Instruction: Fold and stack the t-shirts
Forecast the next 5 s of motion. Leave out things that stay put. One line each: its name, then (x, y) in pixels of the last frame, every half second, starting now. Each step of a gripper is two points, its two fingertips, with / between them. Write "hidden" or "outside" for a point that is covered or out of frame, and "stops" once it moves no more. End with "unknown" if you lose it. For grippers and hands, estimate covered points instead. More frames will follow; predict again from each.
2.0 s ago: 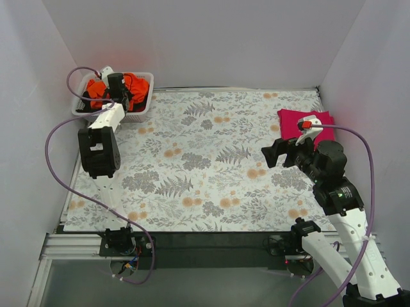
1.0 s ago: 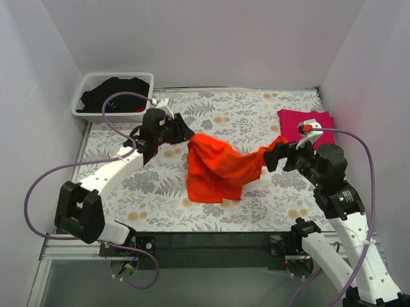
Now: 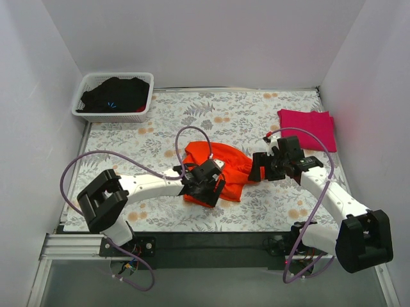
orange t-shirt: (218, 171) (219, 171) (219, 170) (220, 170) (233, 162) stops
robot's left gripper: (205, 203)/(218, 200) (212, 204)/(214, 203) (207, 196)/(207, 196) (186, 186)/(186, 186) (173, 175)/(173, 175) (173, 169)/(173, 169) stops
robot's right gripper: (249, 177)/(263, 176) (246, 179)/(258, 178) (230, 195)/(240, 191) (247, 167)/(247, 167) (266, 116)/(274, 117) (245, 156)/(254, 155) (220, 177)/(227, 174) (222, 179)/(227, 176) (228, 177)/(231, 175) (232, 171)/(234, 169) (226, 177)/(229, 175)

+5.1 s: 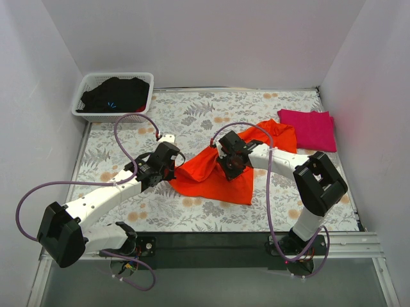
orange t-shirt: (233, 163) (233, 163) (233, 163) (233, 162) (223, 138) (223, 105) (228, 94) (217, 146) (216, 171) (214, 165) (213, 159)
robot's left gripper: (173, 172)/(173, 172) (174, 172)/(174, 172) (174, 172)/(174, 172) (174, 172)/(174, 172) (167, 124)/(167, 124) (135, 28)/(135, 28) (96, 39)/(96, 39) (144, 68)/(144, 68) (151, 126)/(151, 126) (154, 112)/(154, 112) (155, 108)/(164, 98)
robot's right gripper: (227, 179)/(228, 178) (229, 178)/(229, 178) (227, 182)/(228, 180) (231, 178)/(231, 178) (253, 113)/(253, 113) (315, 33)/(315, 33) (374, 36)/(374, 36) (312, 31)/(312, 31) (253, 97)/(253, 97) (260, 89)/(260, 89) (259, 83)/(274, 77)

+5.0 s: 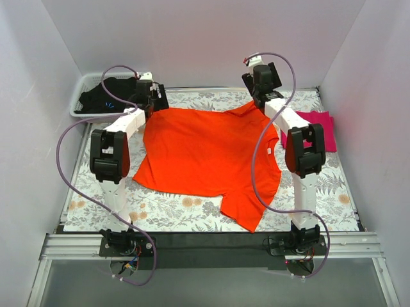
orange t-shirt: (213, 159) (212, 157) (212, 157) (211, 158) (209, 159) (209, 159) (209, 162) (212, 170) stops
robot's left gripper: (155, 108)/(164, 98) (160, 134)/(166, 125) (153, 167)/(156, 160) (143, 175)/(144, 169) (128, 189)/(128, 182) (149, 167)/(154, 155) (150, 187)/(154, 177) (143, 197)/(145, 187) (150, 164)/(155, 150) (156, 167)/(164, 156) (157, 173)/(165, 161)
robot's right gripper: (259, 83)/(274, 77) (248, 130)/(260, 129) (243, 170)/(253, 169) (244, 170)/(255, 169) (247, 170)/(258, 170) (226, 178)/(234, 175) (232, 197)/(241, 193) (239, 210)/(248, 206) (255, 153)/(263, 153) (238, 126)/(246, 131) (237, 113)/(243, 120)

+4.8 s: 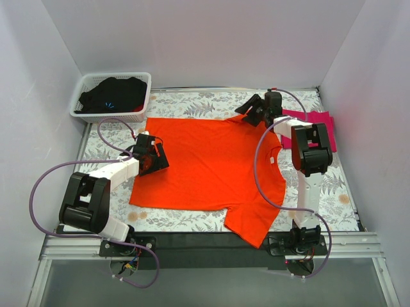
robot's left gripper: (157, 173)/(165, 161) (157, 172)/(165, 161) (158, 172)/(166, 161) (155, 173)/(163, 161) (155, 173)/(162, 161) (155, 173)/(162, 161) (154, 173)/(162, 161) (153, 174)/(161, 162) (153, 165)/(161, 152) (158, 140)/(164, 128) (162, 134)/(168, 124)
robot's right gripper: (237, 110)/(243, 116) (234, 103)/(239, 109) (232, 93)/(239, 97) (267, 114)/(272, 117) (272, 127)/(275, 129) (272, 124)/(275, 125) (274, 130)/(274, 130) (276, 130)/(280, 132) (269, 149)/(275, 151) (269, 145)/(275, 147) (268, 144)/(273, 146)

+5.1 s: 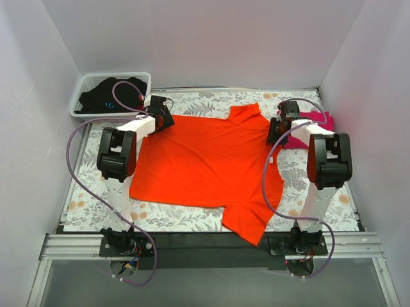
orange t-shirt: (212, 167) (214, 155) (216, 152) (216, 152) (216, 152) (216, 152) (216, 152) (216, 152) (216, 152) (217, 151) (217, 148)
robot's left gripper: (162, 131)/(168, 120) (162, 126)/(168, 114) (167, 124)/(174, 109) (145, 181)/(150, 167) (140, 194)/(143, 182) (142, 190)/(143, 185) (143, 187)/(144, 185) (143, 187)/(144, 185) (143, 187)/(143, 186) (139, 184)/(140, 184) (141, 176)/(141, 175)
robot's right gripper: (268, 141)/(273, 143) (269, 120)/(274, 121) (274, 119)/(284, 121) (275, 164)/(285, 166) (273, 171)/(284, 174) (276, 173)/(286, 176) (280, 182)/(285, 184) (282, 177)/(287, 179) (281, 181)/(283, 182) (286, 182)/(286, 182) (286, 168)/(286, 168)

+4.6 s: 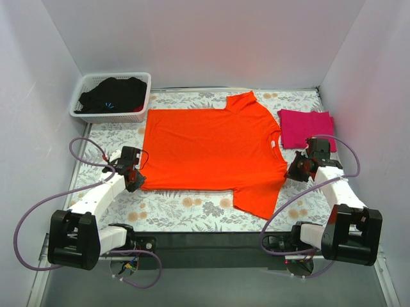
orange t-shirt: (217, 151) (217, 146) (218, 142) stops
robot's left gripper: (140, 183)/(140, 183) (141, 167)/(141, 166) (141, 164)/(141, 163) (141, 162)/(141, 161) (142, 161)/(142, 160) (143, 159)/(143, 158) (140, 163)/(143, 152) (160, 154)/(167, 138) (218, 180)/(231, 169) (229, 182)/(237, 177) (235, 180)/(237, 179)
robot's right gripper: (286, 175)/(286, 175) (285, 166)/(285, 166) (284, 160)/(284, 160) (284, 157)/(284, 157) (284, 156)/(284, 156) (283, 158)/(283, 158) (283, 150)/(288, 153) (278, 158)/(285, 162) (269, 185)/(275, 188) (265, 189)/(271, 193) (265, 191)/(265, 191)

